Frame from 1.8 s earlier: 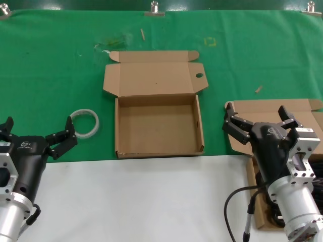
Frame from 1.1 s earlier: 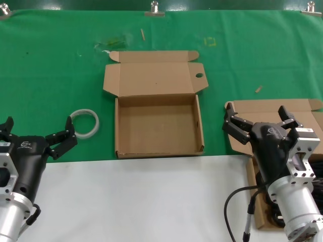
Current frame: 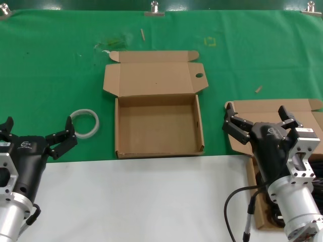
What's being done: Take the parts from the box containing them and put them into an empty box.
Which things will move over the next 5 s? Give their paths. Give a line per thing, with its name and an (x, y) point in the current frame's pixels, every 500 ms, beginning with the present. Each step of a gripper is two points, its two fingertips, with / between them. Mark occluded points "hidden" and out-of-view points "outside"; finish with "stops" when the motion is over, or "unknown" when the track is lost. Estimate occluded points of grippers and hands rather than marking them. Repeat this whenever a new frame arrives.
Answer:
bundled black power cord: (301, 185) (301, 185) (301, 185) (301, 185) (301, 185) (301, 185) (301, 185) (301, 185) (301, 185) (301, 183) (300, 178)
robot's right gripper: (231, 105)/(281, 108) (231, 105)/(281, 108) (239, 123)/(293, 126) (269, 169)/outside (310, 200)/outside (293, 200)/outside (297, 200)/outside (306, 198)/outside (302, 197)/outside (307, 194)/outside (312, 187)/(322, 177)

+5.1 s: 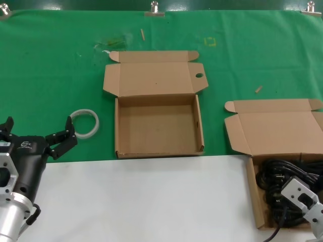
bundled black power cord: (300, 176) (300, 169) (284, 123) (214, 117) (177, 117) (166, 117) (157, 116) (157, 118) (166, 124) (171, 127) (171, 127)
robot's right gripper: (312, 187)/(321, 178) (316, 176)/(321, 172) (294, 135)/(299, 130) (222, 127)/(226, 122) (186, 122)/(189, 117) (176, 122)/(179, 118) (168, 122)/(171, 117) (166, 124)/(169, 119) (165, 126)/(169, 118) (163, 131)/(174, 112) (166, 127)/(194, 99)

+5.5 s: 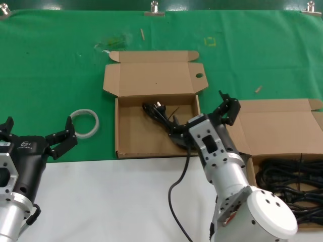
robot's right gripper: (176, 116)/(219, 93) (192, 107)/(242, 94) (211, 104)/(263, 99) (229, 106)/(279, 108) stops

